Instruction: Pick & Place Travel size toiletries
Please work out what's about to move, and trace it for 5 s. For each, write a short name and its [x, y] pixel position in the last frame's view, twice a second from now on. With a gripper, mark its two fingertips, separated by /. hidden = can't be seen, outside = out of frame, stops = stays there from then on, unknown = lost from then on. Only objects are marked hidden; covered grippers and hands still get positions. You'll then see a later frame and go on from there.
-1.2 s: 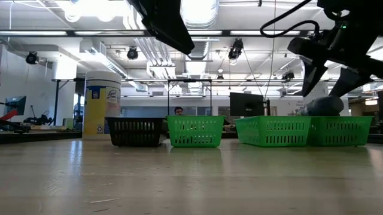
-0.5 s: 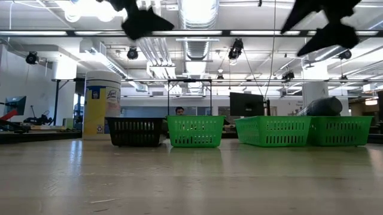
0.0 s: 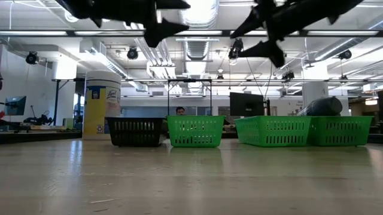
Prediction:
robot's left gripper: [188, 26]/[190, 5] [150, 37]/[154, 27] [112, 38]/[124, 35] [108, 48]/[118, 39] [110, 43]/[116, 31] [89, 28]/[94, 24] [80, 66]/[90, 62] [61, 70]/[77, 67] stops
robot's right gripper: [233, 36]/[239, 53] [240, 49]/[249, 54] [251, 45]/[259, 46] [253, 47]/[259, 48] [253, 44]/[257, 46] [254, 46]/[256, 47] [254, 46]/[256, 47] [253, 46]/[257, 47] [252, 45]/[258, 48] [250, 34]/[257, 36] outside

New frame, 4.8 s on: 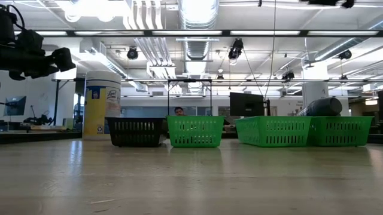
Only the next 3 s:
robot's right gripper: [290, 4]/[297, 7] [340, 21]/[354, 20] [327, 61]/[337, 62] [325, 73]/[332, 74] [326, 75]/[330, 76] stops

